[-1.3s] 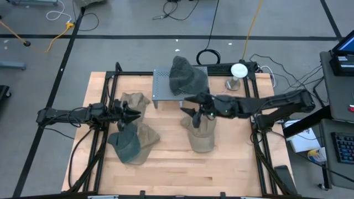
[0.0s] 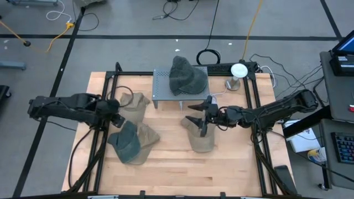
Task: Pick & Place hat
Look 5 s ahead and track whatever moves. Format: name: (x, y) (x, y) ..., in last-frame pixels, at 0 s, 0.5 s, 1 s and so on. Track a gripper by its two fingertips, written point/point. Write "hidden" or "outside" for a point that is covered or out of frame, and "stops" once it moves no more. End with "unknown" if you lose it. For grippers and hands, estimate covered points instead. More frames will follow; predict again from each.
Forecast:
teal green cap: (125, 142) (128, 145) (131, 148) (134, 150) (133, 149) (133, 147) (134, 144) (145, 131) (157, 117) (165, 110) (171, 105)
tan cap: (142, 143) (144, 147) (146, 150) stops
robot's left gripper: (119, 120)/(122, 122) (134, 133)/(136, 135) (134, 131)/(136, 135) (134, 129)/(133, 136) (134, 135)/(133, 142) (130, 138)/(130, 139) (130, 135)/(130, 135) (135, 134)/(135, 134) (146, 117)/(146, 117) (160, 98)/(160, 98) (170, 91)/(170, 91)
robot's right gripper: (186, 115)/(188, 107) (192, 112)/(194, 102) (196, 110)/(198, 101) (196, 108)/(199, 99) (196, 107)/(199, 99) (196, 106)/(199, 98) (196, 106)/(199, 98) (195, 113)/(196, 106) (196, 109)/(197, 104) (189, 111)/(191, 106) (188, 118)/(190, 113)

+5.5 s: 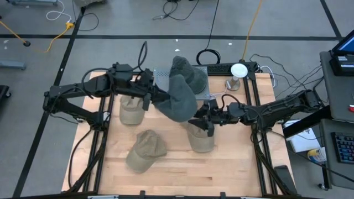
teal green cap: (177, 101) (178, 102) (180, 101) (180, 98) (188, 101) (195, 104) (200, 107) (201, 109) (199, 111) (197, 112) (195, 112)
robot's left gripper: (172, 96)/(172, 96) (171, 93)/(171, 94) (171, 91)/(171, 91) (171, 91)/(171, 91) (161, 89)/(161, 92) (165, 90)/(165, 93) (177, 91)/(175, 94) (183, 89)/(179, 93) (186, 95)/(181, 99) (185, 100)/(180, 105) (184, 104)/(183, 105)
robot's right gripper: (188, 119)/(188, 113) (189, 122)/(188, 117) (190, 123)/(188, 117) (190, 114)/(190, 113) (199, 109)/(198, 109) (204, 116)/(204, 116) (220, 116)/(219, 116) (220, 119)/(220, 119) (218, 121)/(218, 120) (217, 121)/(216, 121) (214, 121)/(213, 121)

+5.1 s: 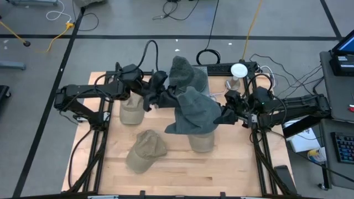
teal green cap: (195, 112) (190, 99) (178, 84) (172, 69) (186, 59) (193, 69) (191, 71) (188, 71) stops
robot's left gripper: (183, 104)/(182, 105) (167, 97)/(166, 97) (151, 68)/(150, 68) (166, 51)/(166, 51) (188, 42)/(187, 42) (199, 53)/(198, 52) (189, 58)/(189, 57) (175, 54)/(176, 54) (175, 61)/(175, 61) (170, 56)/(175, 56) (165, 49)/(170, 50)
robot's right gripper: (213, 121)/(213, 121) (209, 109)/(209, 109) (214, 106)/(209, 101) (227, 96)/(221, 90) (231, 96)/(225, 89) (232, 96)/(227, 88) (232, 96)/(227, 88) (230, 96)/(225, 88) (228, 96)/(224, 88) (216, 90)/(214, 83) (198, 74)/(200, 69)

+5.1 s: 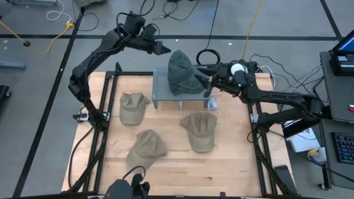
teal green cap: (186, 70) (186, 70) (187, 73) (188, 75) (192, 75) stops
robot's left gripper: (165, 49)/(170, 50) (168, 52)/(173, 54) (169, 53)/(173, 56) (169, 53)/(173, 56) (169, 53)/(173, 56) (168, 53)/(172, 55) (168, 53)/(172, 55) (162, 67)/(167, 70) (158, 78)/(164, 81) (159, 79)/(164, 83) (159, 79)/(165, 84)
robot's right gripper: (195, 73)/(198, 68) (187, 66)/(190, 60) (188, 74)/(190, 68) (190, 77)/(192, 71) (194, 78)/(195, 72) (195, 76)/(197, 70) (192, 73)/(194, 67) (192, 80)/(194, 75) (202, 116)/(202, 110) (207, 120)/(209, 114) (210, 119)/(214, 116)

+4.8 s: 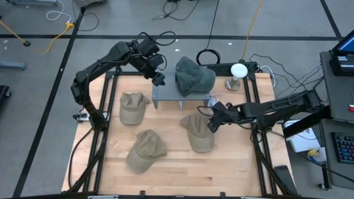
tan cap: (200, 131) (199, 132) (196, 138) (192, 146) (188, 146) (183, 142) (178, 139) (177, 138) (178, 137) (175, 135) (173, 133)
robot's left gripper: (159, 79)/(165, 84) (159, 79)/(165, 84) (159, 79)/(165, 84) (164, 89)/(166, 96) (167, 103)/(168, 112) (166, 111)/(165, 122) (169, 111)/(166, 122) (173, 116)/(169, 127) (171, 124)/(170, 126) (168, 121)/(168, 122) (161, 123)/(161, 124)
robot's right gripper: (209, 118)/(213, 114) (210, 121)/(214, 118) (211, 126)/(212, 126) (205, 140)/(205, 140) (193, 138)/(193, 138) (183, 133)/(183, 132) (179, 131)/(179, 131) (178, 129)/(178, 129) (177, 126)/(177, 126) (178, 129)/(178, 129) (178, 130)/(178, 128)

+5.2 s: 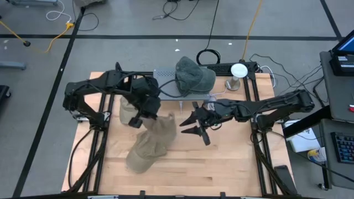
tan cap: (161, 129) (152, 106) (150, 90) (162, 85) (164, 81) (164, 78) stops
robot's left gripper: (156, 118)/(156, 118) (152, 95)/(151, 95) (155, 75)/(155, 75) (162, 67)/(161, 67) (171, 62)/(171, 62) (175, 63)/(172, 65) (176, 52)/(175, 59) (163, 56)/(167, 62) (163, 66)/(167, 70) (169, 70)/(172, 75) (170, 73)/(173, 78)
robot's right gripper: (181, 130)/(180, 125) (186, 125)/(185, 119) (187, 125)/(186, 119) (188, 126)/(186, 120) (188, 126)/(186, 120) (187, 125)/(186, 119) stops

